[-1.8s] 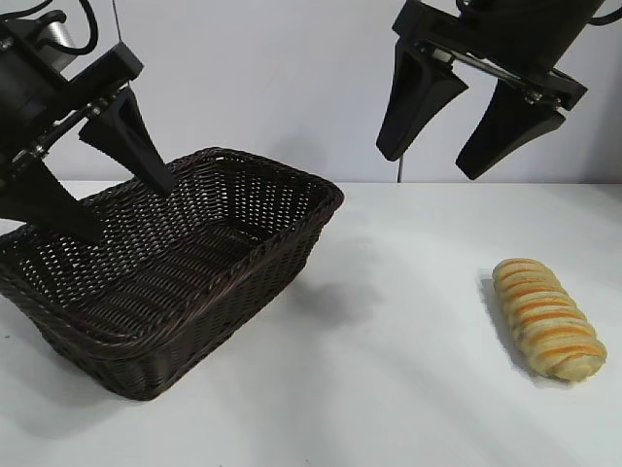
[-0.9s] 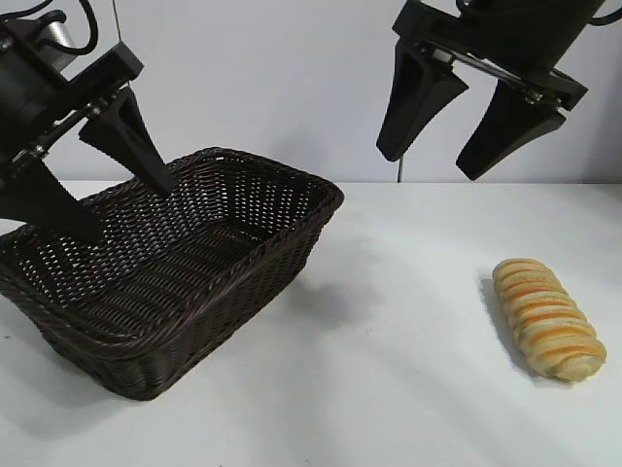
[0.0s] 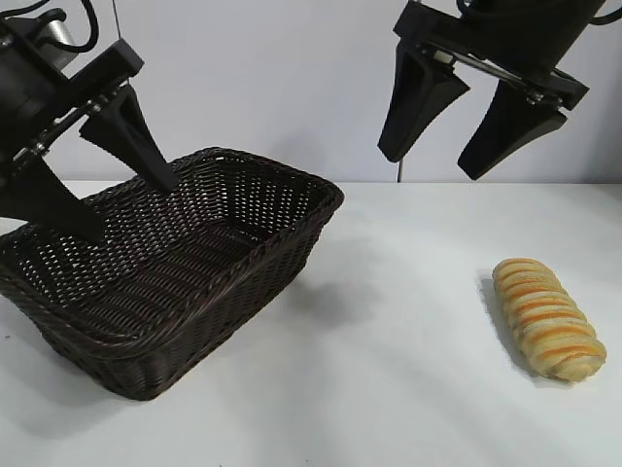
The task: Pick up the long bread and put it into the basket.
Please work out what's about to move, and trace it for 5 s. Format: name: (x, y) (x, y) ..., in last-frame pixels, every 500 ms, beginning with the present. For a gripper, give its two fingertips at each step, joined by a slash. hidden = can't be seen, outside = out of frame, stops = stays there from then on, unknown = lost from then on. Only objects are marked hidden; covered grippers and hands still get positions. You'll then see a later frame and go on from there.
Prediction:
dark wicker basket: (167, 270) (167, 270) (167, 270) (167, 270) (167, 270) (167, 270) (167, 270) (174, 265) (191, 256) (207, 246) (229, 245)
left gripper: (172, 188)/(100, 238) (120, 121)/(37, 180) (87, 144)/(17, 198) (59, 188)/(7, 235) (43, 233)/(0, 276) (63, 277)/(0, 331) (69, 306)/(8, 359) (63, 306)/(25, 340) (69, 290)/(39, 313) (76, 273)/(53, 285) (94, 242)/(74, 250)

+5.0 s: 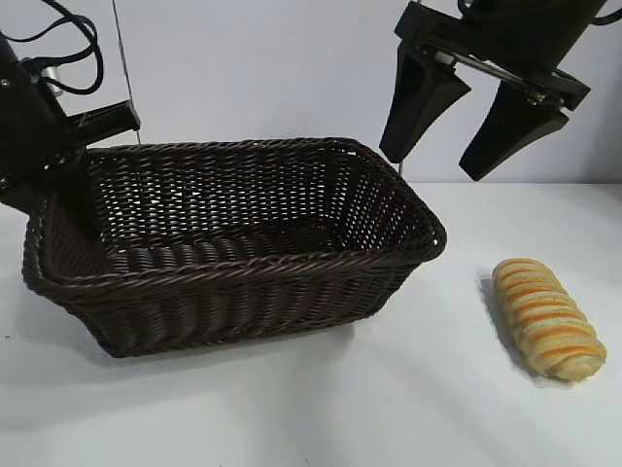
dark wicker basket: (231, 245) (229, 257) (234, 280) (237, 290) stops
left gripper: (96, 239)/(76, 247) (110, 223)/(92, 224) (120, 253)/(101, 253) (127, 267)/(106, 267) (146, 262)/(82, 265) (145, 219)/(61, 235) (139, 132)/(59, 162) (162, 132)/(83, 177) (170, 133)/(92, 182) (172, 130)/(95, 179) (172, 129)/(96, 178)
right gripper: (391, 160)/(471, 177) (391, 160)/(471, 177) (391, 160)/(471, 177) (391, 160)/(471, 177) (391, 160)/(471, 177) (391, 160)/(471, 177) (392, 162)/(473, 180) (392, 162)/(473, 181) (391, 162)/(473, 181) (425, 177)/(510, 184) (494, 182)/(583, 182)

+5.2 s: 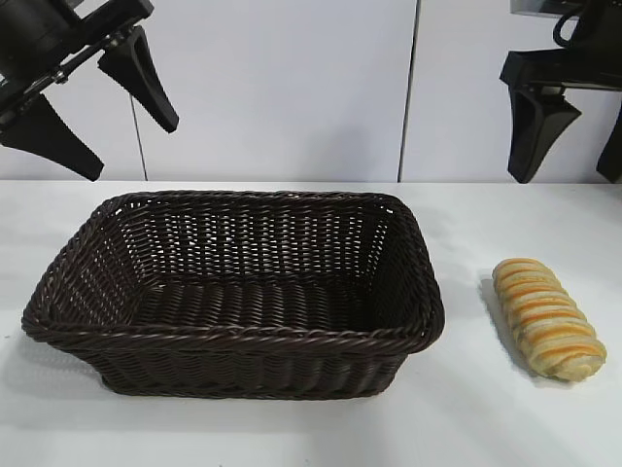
long striped bread: (547, 319) (547, 319) (547, 319) (548, 319) (552, 304) (558, 243) (563, 182) (470, 154) (345, 183) (300, 234) (285, 280)
right gripper: (520, 181)/(609, 180) (512, 243)/(597, 239) (505, 298)/(587, 291) (509, 323)/(583, 313) (529, 310)/(575, 294) (534, 248)/(581, 234) (539, 186)/(588, 174) (446, 159)/(496, 145) (322, 191)/(372, 174) (280, 241)/(327, 223) (257, 258)/(328, 241)

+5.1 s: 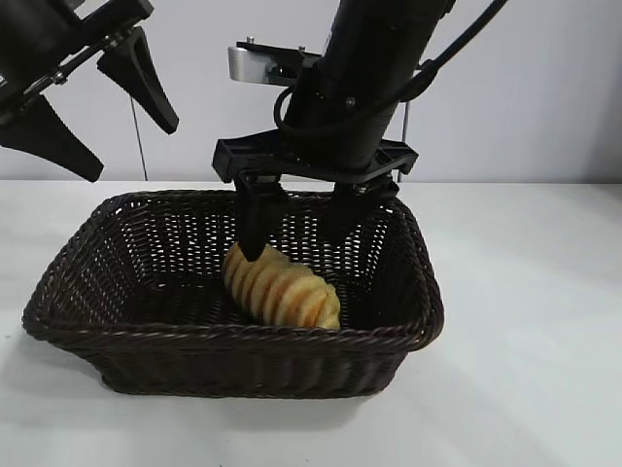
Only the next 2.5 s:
long striped bread: (282, 291) (293, 295) (298, 297) stops
right gripper: (251, 259)/(330, 243) (274, 211)/(358, 204) (320, 133)/(403, 147) (337, 103)/(421, 128) stops

